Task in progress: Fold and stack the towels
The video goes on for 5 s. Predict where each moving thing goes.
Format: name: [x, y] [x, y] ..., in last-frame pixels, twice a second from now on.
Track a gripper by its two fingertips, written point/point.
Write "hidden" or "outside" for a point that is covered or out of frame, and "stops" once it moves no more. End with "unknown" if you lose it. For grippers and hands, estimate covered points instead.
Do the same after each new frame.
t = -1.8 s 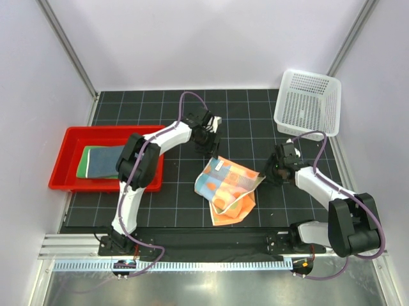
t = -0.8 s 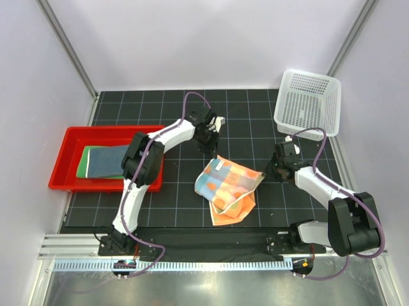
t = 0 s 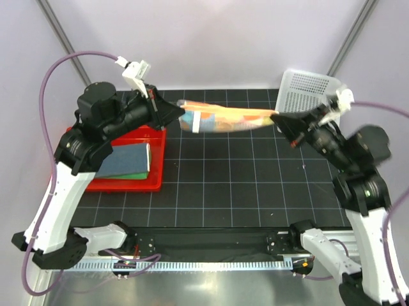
orange polka-dot towel: [225, 119] [223, 151] [215, 149] [212, 143] [210, 152] [209, 156] [209, 158] stops
robot's left gripper: [183, 108]/[183, 108] [191, 100]/[191, 100] [194, 90]/[194, 90] [193, 98]/[193, 98] [186, 119]/[186, 119] [182, 138]/[182, 138] [183, 143]/[183, 143] [180, 147]/[180, 147] [179, 156]/[179, 156] [178, 162]/[181, 162] [177, 157]/[182, 158]
robot's right gripper: [272, 113]/[272, 113] [274, 108]/[274, 108] [247, 102]/[247, 102] [245, 100]/[245, 100] [238, 127]/[238, 127] [234, 153]/[235, 153] [236, 156]/[236, 155] [232, 166]/[233, 166] [234, 171]/[234, 171] [234, 177]/[236, 176] [233, 176]/[238, 176]

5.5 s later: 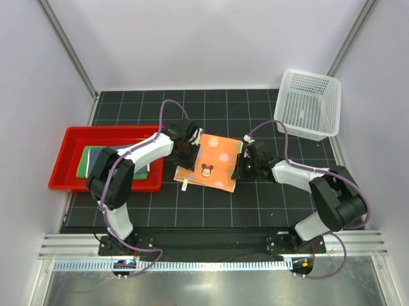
orange polka-dot towel: [208, 161] [208, 161] [209, 161] [211, 166] [212, 170] stops
robot's left gripper: [189, 169]/[193, 170] [176, 171]/[182, 171] [174, 178]/[180, 179] [181, 185]/[183, 185] [180, 190]/[188, 191] [184, 140]/[192, 141] [183, 142]/[189, 145] [181, 146]/[186, 148] [182, 149]/[185, 150] [179, 147]/[184, 150] [183, 147]/[184, 148]
robot's right gripper: [232, 178]/[237, 178] [234, 174]/[242, 176] [232, 179]/[236, 182] [238, 181]/[241, 183] [248, 180]/[254, 181] [227, 145]/[236, 142] [234, 144]/[239, 142] [233, 145]/[237, 143] stops

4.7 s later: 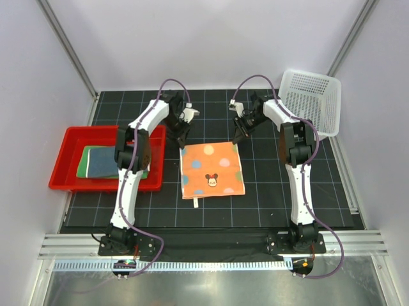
orange polka-dot towel: [212, 170] [212, 169] [212, 160] [216, 158] [219, 161] [222, 163] [219, 150] stops
robot's left gripper: [180, 147]/[183, 149] [184, 145]/[184, 145] [184, 134]/[184, 134] [183, 101]/[183, 101] [190, 131]/[190, 131] [196, 134]/[196, 134] [193, 122]/[193, 122] [193, 127]/[193, 127] [187, 122]/[194, 125] [190, 137]/[197, 137] [191, 166]/[193, 167]
robot's right gripper: [233, 143]/[234, 142] [235, 142]/[235, 142] [240, 133]/[240, 133] [254, 101]/[254, 101] [264, 131]/[265, 131] [247, 140]/[247, 139] [244, 123]/[244, 123] [245, 122]/[245, 122] [244, 122]/[251, 120] [242, 133]/[252, 135] [242, 170]/[248, 172]

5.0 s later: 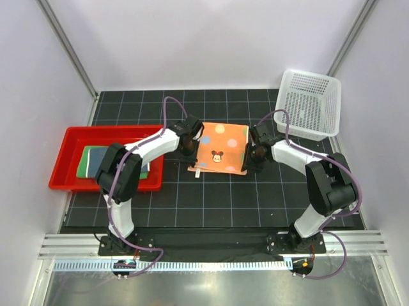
robot's left gripper: [191, 166]/[193, 167] [186, 168]/[193, 169] [185, 167]/[193, 166] [189, 166]/[189, 166] [190, 167]/[190, 167] [192, 161]/[192, 161] [188, 178]/[188, 178] [187, 176]/[193, 176] [186, 172]/[194, 170] [190, 173]/[190, 173] [190, 170]/[190, 170]

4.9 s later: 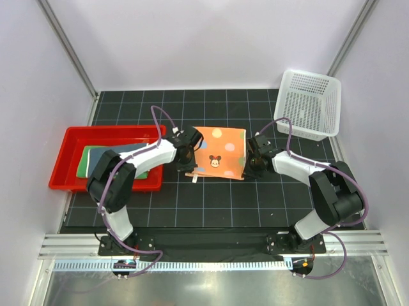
orange polka-dot towel: [217, 152] [212, 156] [210, 157] [210, 157] [210, 157] [210, 157] [210, 157] [210, 157] [210, 157] [210, 157] [215, 150]
robot's left gripper: [190, 172]/[190, 172] [188, 177]/[188, 177] [187, 184]/[187, 184] [188, 185]/[188, 185] [185, 152]/[196, 152] [180, 127]/[189, 129] [181, 131]/[188, 135] [178, 134]/[184, 138] [179, 133]/[185, 137] [183, 137]/[183, 137] [186, 132]/[186, 132]
robot's right gripper: [242, 176]/[244, 177] [242, 175]/[243, 175] [241, 174]/[243, 175] [243, 174]/[243, 174] [238, 147]/[244, 148] [228, 127]/[235, 125] [234, 129]/[239, 126] [231, 132]/[236, 130] [230, 131]/[234, 129] [232, 130]/[232, 130] [239, 126]/[239, 126]

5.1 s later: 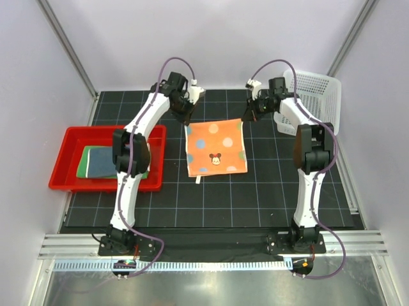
orange polka-dot towel: [216, 148] [216, 151] [217, 156] [217, 158] [218, 161] [219, 164] stops
robot's left gripper: [188, 125]/[188, 125] [188, 137]/[188, 137] [189, 145]/[189, 145] [190, 161]/[190, 161] [192, 172]/[192, 172] [194, 179]/[196, 180] [206, 174]/[209, 175] [205, 189]/[209, 189] [172, 150]/[180, 147] [170, 166]/[179, 162] [180, 175]/[190, 171]
robot's right gripper: [241, 119]/[241, 119] [244, 131]/[244, 131] [247, 140]/[247, 140] [248, 150]/[248, 150] [248, 154]/[248, 154] [249, 160]/[253, 160] [244, 150]/[248, 151] [236, 165]/[240, 166] [202, 166]/[204, 166] [193, 183]/[194, 183] [215, 162]/[217, 163]

